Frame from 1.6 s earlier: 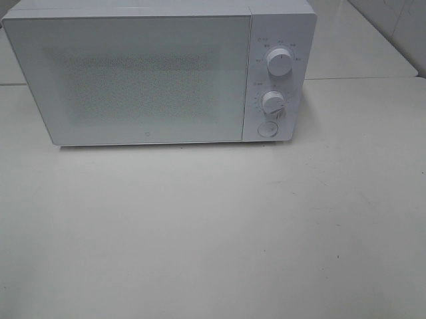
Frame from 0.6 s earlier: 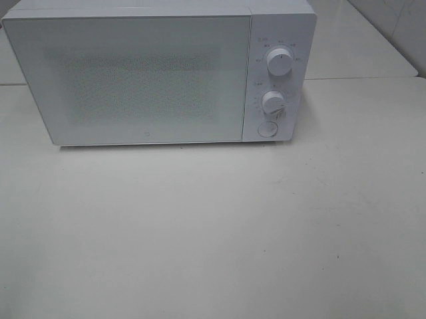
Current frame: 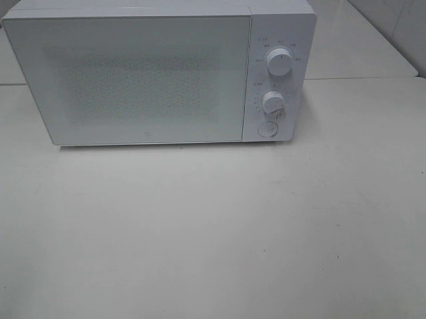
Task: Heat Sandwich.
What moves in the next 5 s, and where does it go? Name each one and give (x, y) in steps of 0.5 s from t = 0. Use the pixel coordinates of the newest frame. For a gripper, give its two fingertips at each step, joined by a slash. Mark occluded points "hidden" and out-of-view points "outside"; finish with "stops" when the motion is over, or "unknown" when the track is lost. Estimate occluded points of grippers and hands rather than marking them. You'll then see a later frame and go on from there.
black robot gripper: outside outside outside outside outside (287, 110)/(290, 103) (263, 127)/(266, 122) (261, 134)/(263, 131) (264, 132)/(265, 129) (269, 131)/(271, 128) (268, 130)/(270, 128)

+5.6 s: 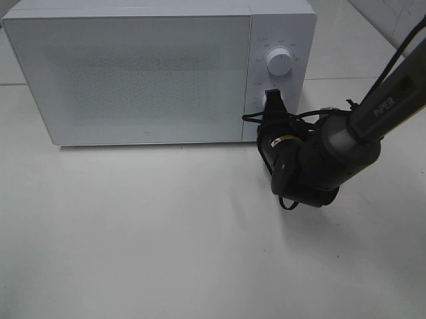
white microwave door: (138, 81) (138, 81) (138, 81) (129, 97) (101, 130) (77, 145) stops
black robot gripper: (268, 131)/(269, 128) (266, 130)/(268, 128) (267, 130)/(268, 128) (266, 130)/(268, 127) (265, 129)/(267, 127) (264, 129)/(266, 126) (263, 129)/(264, 126) (260, 127)/(262, 125) (257, 123)/(259, 120) (246, 108)/(248, 102) (267, 126)/(272, 109)

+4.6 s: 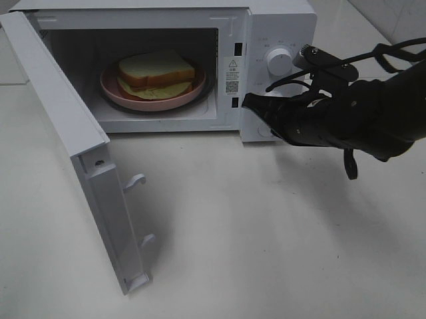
black robot gripper: (243, 104)/(246, 98) (272, 132)/(279, 111) (302, 159)/(313, 125) (331, 187)/(346, 138) (353, 122)/(359, 63) (351, 127)/(343, 65) (321, 179)/(290, 121) (325, 174)/(296, 122) (300, 172)/(274, 122) (269, 167)/(248, 122) (229, 154)/(214, 112)

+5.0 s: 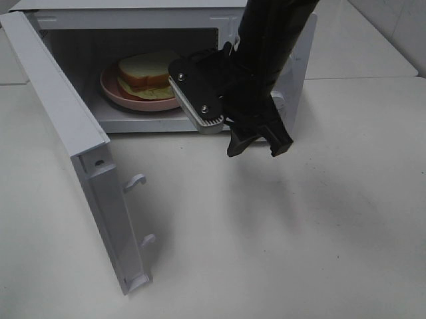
black robot gripper: (229, 154)/(214, 112) (178, 138)/(174, 100) (173, 131)/(171, 95) (173, 118)/(171, 86) (166, 108)/(167, 79) (170, 106)/(171, 78) (166, 114)/(168, 83) (164, 114)/(166, 85) (163, 113)/(166, 92) (163, 112)/(165, 98) (166, 112)/(168, 100)

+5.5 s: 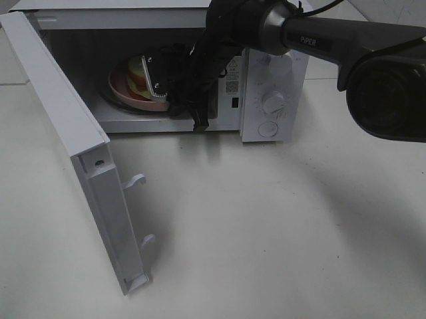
pink plate with sandwich: (160, 82) (161, 90) (161, 98) (158, 99) (161, 101) (176, 117) (196, 147) (242, 169) (282, 183) (321, 178) (349, 181)
black robot gripper: (170, 112)/(171, 101) (167, 122)/(169, 111) (172, 130)/(173, 118) (174, 130)/(174, 118) (182, 133)/(181, 119) (198, 152)/(197, 136) (221, 185)/(221, 165) (272, 208)/(275, 188) (311, 223)/(313, 202) (304, 210)/(310, 197) (308, 201)/(315, 192)

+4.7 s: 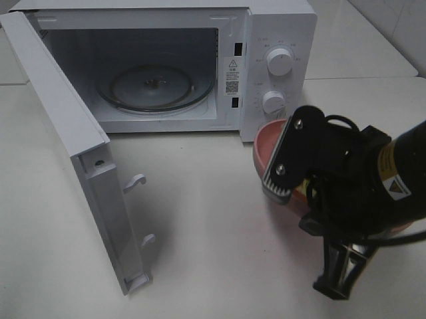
pink plate with sandwich: (334, 175) (356, 183) (378, 191) (399, 199) (388, 199) stops
black robot gripper: (300, 205)/(306, 195) (312, 199)/(320, 190) (324, 194)/(334, 186) (336, 188)/(347, 181) (316, 189)/(347, 184) (306, 189)/(342, 183) (342, 164)/(366, 141) (389, 134)/(398, 90) (424, 112)/(422, 52) outside outside

